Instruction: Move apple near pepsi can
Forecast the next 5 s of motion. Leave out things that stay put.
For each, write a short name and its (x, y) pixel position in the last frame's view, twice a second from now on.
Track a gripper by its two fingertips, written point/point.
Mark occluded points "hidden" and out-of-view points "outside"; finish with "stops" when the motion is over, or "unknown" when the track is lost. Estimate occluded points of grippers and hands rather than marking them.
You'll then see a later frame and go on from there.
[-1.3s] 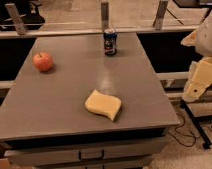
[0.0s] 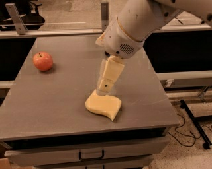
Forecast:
red apple: (43, 61) (43, 61) (43, 61) (43, 61) (43, 61) (43, 61) (44, 61) (47, 59) (58, 56) (71, 54) (78, 52)
robot gripper: (101, 93)/(97, 43) (93, 90)/(91, 40) (74, 84)/(77, 38) (57, 76)/(64, 35) (44, 73)/(55, 37) (35, 74)/(49, 44) (35, 72)/(45, 50) (40, 67)/(47, 53) (51, 65)/(58, 50) (65, 63)/(71, 48) (72, 61)/(79, 45)

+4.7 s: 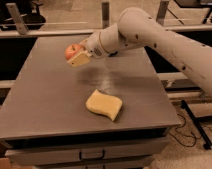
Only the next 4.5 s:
red apple: (75, 53) (84, 50) (105, 45) (121, 41) (124, 43) (126, 45) (126, 46) (125, 48) (125, 51) (124, 51)
robot gripper: (69, 63)/(76, 47) (78, 60)/(85, 43) (98, 55)/(105, 37) (113, 51)/(121, 34) (116, 51)/(123, 36) (119, 52)/(125, 39) (119, 53)/(125, 40) (117, 56)/(126, 41) (113, 62)/(131, 39) (114, 62)/(132, 39)

